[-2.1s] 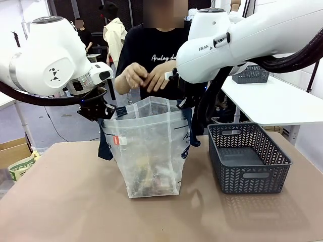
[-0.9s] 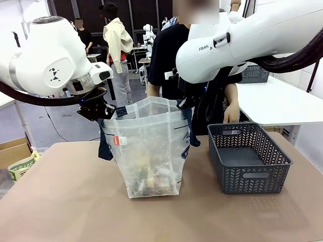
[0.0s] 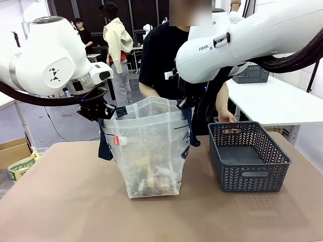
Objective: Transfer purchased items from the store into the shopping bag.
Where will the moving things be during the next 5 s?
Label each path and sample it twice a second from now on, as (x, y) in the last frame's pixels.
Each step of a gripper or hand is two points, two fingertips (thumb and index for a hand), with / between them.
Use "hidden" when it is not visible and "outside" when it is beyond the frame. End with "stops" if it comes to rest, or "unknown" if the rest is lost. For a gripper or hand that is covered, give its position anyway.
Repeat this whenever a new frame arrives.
dark gray perforated basket: (247, 157) (253, 119) (266, 97) (282, 92) (289, 94) stops
dark gray perforated basket: (250, 74) (250, 74) (250, 74) (250, 74) (250, 74) (250, 74) (250, 74) (250, 74) (250, 74) (253, 78) (261, 82)
hand on the left: (188, 116)/(193, 124) (216, 103)/(220, 112) (245, 91)/(251, 99) (270, 88)/(277, 94) (280, 88)/(287, 93) (243, 103)/(242, 111) (225, 129)/(215, 132) (222, 133)/(215, 137) (220, 138)/(214, 143) (218, 139)/(212, 144) (217, 138)/(211, 143)
hand on the right: (234, 122)/(230, 132) (228, 95)/(225, 104) (238, 84)/(237, 91) (251, 82)/(251, 91) (256, 85)/(258, 96) (246, 84)/(243, 92) outside outside outside outside outside
second person's hand: outside outside outside outside outside outside outside outside (242, 64)/(245, 71) (246, 70)/(247, 76) (255, 77)/(253, 82)
robot's left gripper: (107, 128)/(106, 128) (107, 128)/(106, 128) (116, 124)/(116, 124) (133, 122)/(133, 122) (134, 122)/(134, 122) (145, 124)/(145, 124) (147, 123)/(147, 123) (147, 121)/(147, 121) (146, 122)/(146, 122) (146, 120)/(146, 120) (143, 121)/(143, 121)
robot's right gripper: (188, 120)/(188, 120) (188, 120)/(188, 120) (179, 121)/(179, 121) (165, 117)/(165, 117) (164, 117)/(164, 117) (158, 118)/(158, 118) (153, 116)/(152, 116) (147, 117)/(147, 117) (145, 118)/(145, 118) (143, 117)/(142, 117) (142, 118)/(142, 118)

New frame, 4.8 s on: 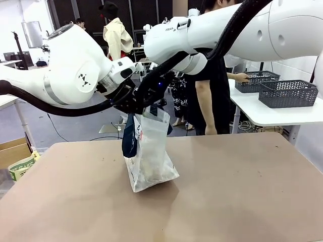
translucent shopping bag with navy handles: (149, 148) (149, 149) (145, 147) (142, 146) (142, 146) (142, 146) (142, 145) (142, 145) (142, 146) stops
dark gray perforated basket: (256, 82) (268, 84) stops
hand on the left: (216, 138)/(210, 143) (219, 138)/(212, 143) (218, 138)/(212, 143) (220, 136)/(213, 141) (217, 136)/(211, 141) (214, 136)/(208, 140) (193, 126)/(193, 134) (185, 117)/(185, 125) stops
second person's hand: (250, 77)/(248, 82) (261, 79)/(259, 84) (261, 78)/(258, 85) outside outside outside outside outside outside outside outside
robot's left gripper: (144, 119)/(144, 119) (143, 122)/(143, 122) (134, 122)/(134, 122) (131, 122)/(131, 122) (132, 122)/(131, 122) (144, 123)/(133, 123) (151, 116)/(132, 118) (153, 111)/(134, 114) (153, 117)/(134, 119) (148, 123)/(134, 123) (144, 122)/(139, 123)

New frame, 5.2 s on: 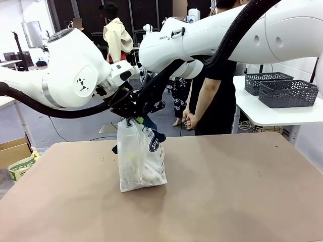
translucent shopping bag with navy handles: (141, 149) (140, 150) (141, 149) (141, 148) (141, 148) (141, 148) (141, 148) (140, 147) (133, 144) (112, 136) (76, 132)
hand on the left: (186, 118)/(185, 126) (186, 118)/(185, 126) (187, 121)/(186, 128) (189, 123)/(188, 129) (189, 123)/(188, 129) (190, 123)/(190, 130) (192, 125)/(193, 131) stops
hand on the right: (183, 120)/(188, 124) (184, 119)/(189, 125) (185, 121)/(190, 126) (187, 124)/(191, 128) (187, 124)/(191, 128) (189, 124)/(193, 129) stops
robot's left gripper: (142, 122)/(140, 122) (140, 123)/(139, 123) (140, 124)/(139, 124) (140, 124)/(139, 124) (140, 124)/(139, 124) (140, 124)/(139, 124) (140, 124)/(139, 124) (140, 124)/(140, 124) (130, 119)/(129, 119) (111, 103)/(110, 103) (64, 99)/(63, 98)
robot's right gripper: (140, 118)/(140, 118) (139, 119)/(139, 119) (145, 117)/(136, 113) (161, 111)/(141, 103) (192, 113)/(170, 107) (215, 107)/(196, 109) (212, 96)/(194, 102) stops

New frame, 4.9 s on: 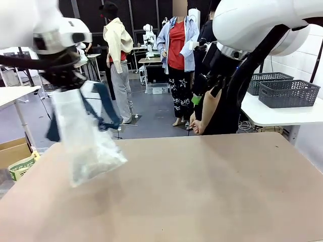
translucent shopping bag with navy handles: (86, 131) (39, 134) (33, 137) (36, 131) (38, 120) (47, 124) (52, 137) (54, 141) (57, 141) stops
hand on the left: (192, 125)/(194, 131) (192, 125)/(194, 131) (192, 125)/(193, 131) (192, 125)/(193, 131) (192, 125)/(193, 131) (191, 124)/(193, 130) (190, 120)/(191, 127) (186, 118)/(187, 126) stops
hand on the right: (190, 126)/(195, 129) (190, 126)/(195, 129) (190, 126)/(194, 129) (190, 126)/(194, 129) (190, 126)/(194, 129) (189, 125)/(194, 128) (188, 121)/(192, 125) (185, 119)/(189, 124) stops
robot's left gripper: (76, 98)/(75, 98) (23, 99)/(22, 99) (21, 102)/(20, 102) (26, 101)/(25, 101) (27, 92)/(26, 92) (39, 99)/(38, 99) (44, 116)/(44, 116) (45, 119)/(45, 119) (51, 120)/(41, 116) (55, 119)/(36, 113) (56, 114)/(36, 108)

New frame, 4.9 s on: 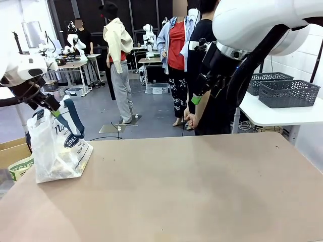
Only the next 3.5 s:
robot's left gripper: (56, 116)/(37, 109) (55, 113)/(36, 106) (57, 116)/(38, 109) (68, 114)/(61, 104) (77, 115)/(78, 104) (79, 116)/(82, 104) stops
robot's right gripper: (212, 97)/(194, 102) (212, 97)/(194, 102) (212, 97)/(194, 102) (212, 97)/(194, 102) (215, 94)/(199, 99) (224, 100)/(213, 105) (222, 98)/(211, 103) (222, 98)/(212, 103)

